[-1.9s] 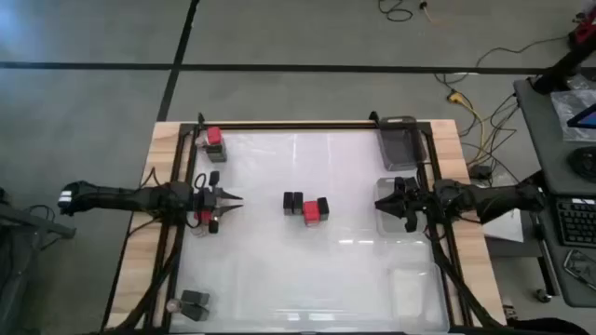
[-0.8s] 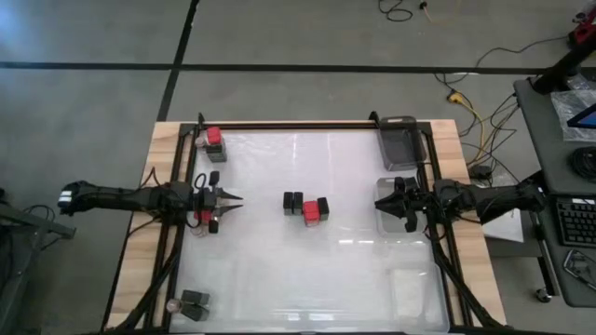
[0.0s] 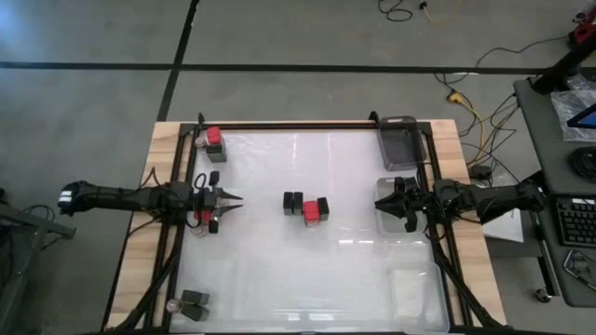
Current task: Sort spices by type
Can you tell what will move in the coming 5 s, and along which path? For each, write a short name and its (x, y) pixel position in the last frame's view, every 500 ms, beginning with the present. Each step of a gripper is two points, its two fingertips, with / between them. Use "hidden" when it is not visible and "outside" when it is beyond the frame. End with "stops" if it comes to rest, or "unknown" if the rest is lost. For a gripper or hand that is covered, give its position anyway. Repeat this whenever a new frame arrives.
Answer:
robot's left gripper: (243, 201)/(243, 205) (243, 201)/(243, 205) (243, 195)/(244, 200) (242, 186)/(242, 189) (244, 182)/(244, 185) (257, 178)/(261, 191) (279, 177)/(285, 196) (293, 186)/(295, 207) (291, 186)/(294, 206) (291, 191)/(292, 212) (290, 195)/(290, 212)

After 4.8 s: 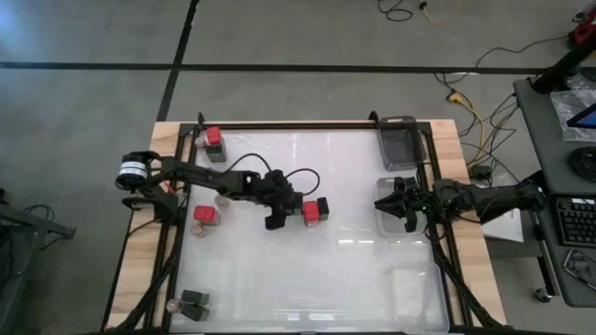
black spice tin: (289, 203) (292, 186) (296, 170) (312, 167) (338, 174) (348, 186) stops
robot's left gripper: (289, 194)/(290, 214) (290, 196)/(291, 211) (290, 167)/(292, 184) (320, 155)/(323, 170) (342, 161)/(344, 176) (348, 172)/(350, 188) (347, 173)/(349, 190) (347, 175)/(348, 193) (331, 174)/(331, 194) (296, 196)/(295, 217) (284, 202)/(283, 223)
robot's right gripper: (374, 208)/(374, 206) (374, 208)/(374, 206) (374, 208)/(374, 206) (374, 208)/(374, 206) (374, 208)/(374, 206) (374, 208)/(374, 206) (374, 208)/(374, 206) (373, 193)/(373, 190) (354, 196)/(356, 183) (344, 198)/(346, 176) (346, 194)/(346, 174)

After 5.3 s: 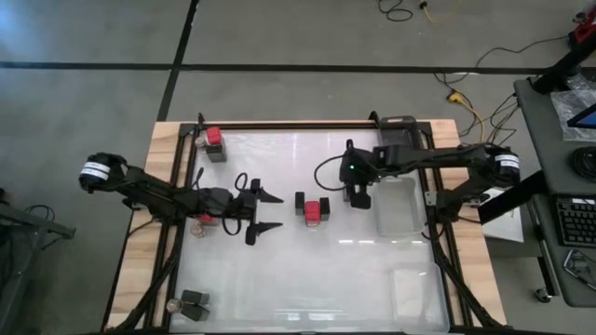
black spice tin: (349, 190) (349, 190) (349, 190) (350, 191) (378, 188) (387, 194) stops
robot's left gripper: (284, 202)/(283, 223) (284, 200)/(283, 221) (283, 198)/(284, 219) (283, 198)/(284, 219) (283, 195)/(285, 216) (282, 189)/(285, 209) stops
robot's right gripper: (347, 195)/(348, 175) (350, 199)/(348, 179) (348, 196)/(346, 180) (348, 197)/(347, 182) (381, 193)/(382, 176) (390, 201)/(390, 184) (384, 203)/(383, 187) (384, 202)/(382, 185) (383, 203)/(382, 184) (380, 199)/(380, 179) (367, 195)/(369, 174)

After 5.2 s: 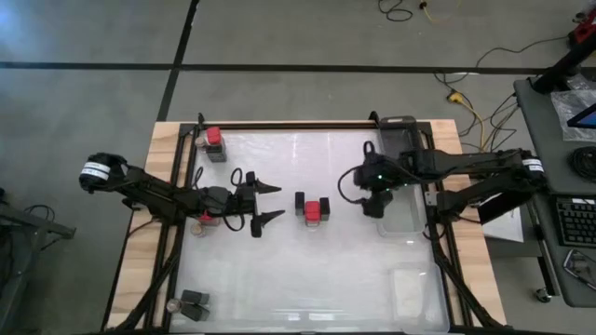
black spice tin: (324, 208) (324, 208) (324, 208) (324, 208) (324, 208) (330, 206) (363, 195) (391, 187) (402, 191) (396, 194) (395, 194)
robot's right gripper: (351, 202)/(352, 182) (329, 215)/(329, 195) (322, 218)/(322, 195) (324, 220)/(323, 199) (323, 217)/(321, 196) (323, 214)/(321, 199) (345, 205)/(343, 189) (394, 192)/(394, 176) (406, 199)/(405, 182) (399, 199)/(397, 183) (398, 202)/(396, 186)

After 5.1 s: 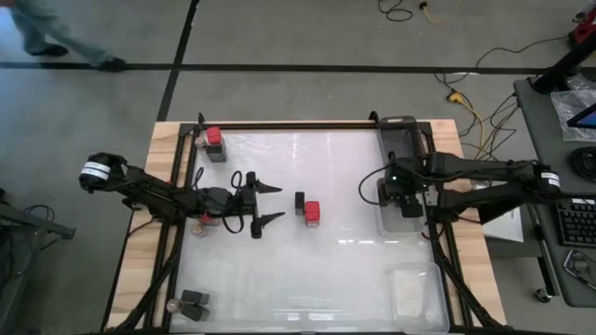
robot's left gripper: (282, 191)/(285, 212) (282, 191)/(285, 212) (282, 191)/(285, 212) (282, 191)/(285, 212) (285, 203)/(283, 225) (285, 206)/(282, 228) (285, 206)/(282, 228) (283, 203)/(280, 226) (275, 198)/(272, 222) stops
robot's right gripper: (398, 202)/(396, 187) (397, 202)/(395, 187) (396, 202)/(394, 184) (409, 200)/(407, 181) (408, 200)/(408, 187) (407, 200)/(406, 190) (405, 200)/(404, 191) (406, 199)/(408, 190) (405, 202)/(407, 193) (401, 202)/(402, 193) (404, 194)/(406, 183)

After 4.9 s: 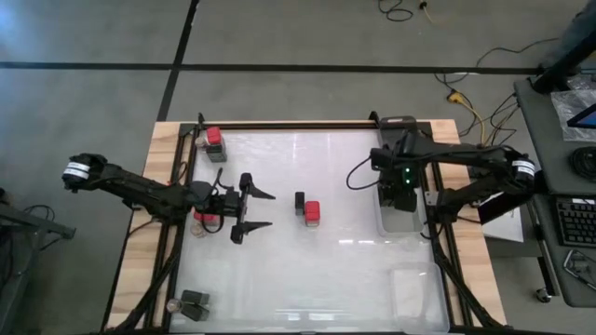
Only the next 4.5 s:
black spice tin: (300, 203) (300, 203) (300, 203) (300, 203) (300, 203) (300, 203) (301, 201) (340, 194) (392, 187) (402, 190)
robot's left gripper: (275, 200)/(272, 223) (278, 209)/(273, 230) (273, 211)/(272, 230) (272, 217)/(271, 237) (272, 217)/(270, 237) (272, 217)/(270, 237) (272, 217)/(270, 237) (273, 217)/(271, 236) (274, 211)/(273, 231) (275, 207)/(274, 228)
robot's right gripper: (406, 200)/(408, 190) (352, 172)/(356, 156) (312, 190)/(315, 168) (296, 206)/(297, 185) (297, 212)/(297, 191) (297, 210)/(297, 192) (298, 209)/(297, 193) (320, 194)/(318, 177) (398, 187)/(398, 170) (411, 198)/(407, 181)

